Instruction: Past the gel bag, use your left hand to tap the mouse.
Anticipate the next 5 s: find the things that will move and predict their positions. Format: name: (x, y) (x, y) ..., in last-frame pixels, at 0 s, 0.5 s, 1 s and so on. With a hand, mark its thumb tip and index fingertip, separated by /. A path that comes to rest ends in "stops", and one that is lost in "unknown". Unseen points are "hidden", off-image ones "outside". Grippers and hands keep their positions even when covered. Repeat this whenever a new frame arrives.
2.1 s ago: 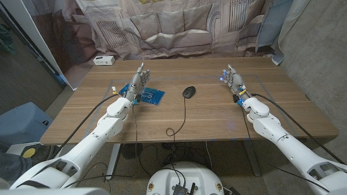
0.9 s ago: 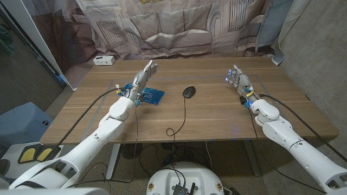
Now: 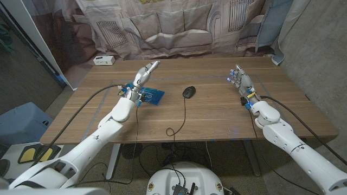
left robot hand: (159, 62)/(158, 62) (162, 63)/(160, 61) (165, 65)/(164, 62) (170, 69)/(166, 63) (175, 74)/(168, 65) (178, 75)/(171, 67) (182, 75)/(175, 69) (184, 75)/(175, 72) (187, 76)/(176, 74) (190, 77)/(177, 76) (192, 79)/(178, 78)
right robot hand: (237, 65)/(232, 70) (238, 65)/(233, 71) (238, 66)/(233, 71) (238, 67)/(233, 72) (240, 67)/(234, 73) (242, 68)/(236, 74) (244, 69)/(238, 75) (245, 70)/(239, 75) (246, 70)/(240, 75) stops

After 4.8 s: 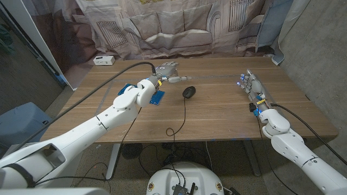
left robot hand: (191, 78)/(178, 76) (192, 81)/(179, 80) (194, 85)/(181, 83) (194, 89)/(182, 85) (193, 94)/(183, 88) (193, 97)/(184, 89) (194, 98)/(185, 90) stops

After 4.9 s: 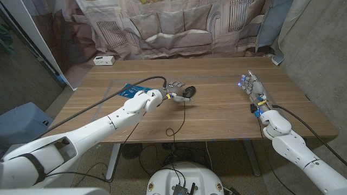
left robot hand: (193, 100)/(185, 92) (193, 100)/(185, 92) (192, 101)/(184, 92) (192, 99)/(184, 91) (192, 97)/(184, 89) (193, 96)/(185, 85) (193, 94)/(185, 80) (191, 91)/(183, 77) (189, 87)/(179, 75) (186, 82)/(176, 74) (182, 77)/(173, 71)

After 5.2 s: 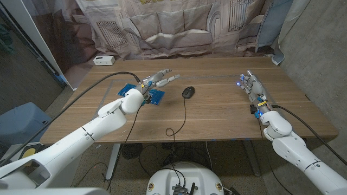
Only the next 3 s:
left robot hand: (179, 75)/(172, 70) (175, 72)/(169, 69) (171, 68)/(166, 67) (166, 66)/(162, 67) (162, 65)/(160, 68) (159, 64)/(161, 68) (156, 64)/(159, 68)
right robot hand: (248, 70)/(242, 75) (248, 70)/(242, 75) (248, 70)/(241, 75) (245, 69)/(239, 74) (242, 69)/(236, 73) (241, 70)/(235, 74) (238, 70)/(232, 75)

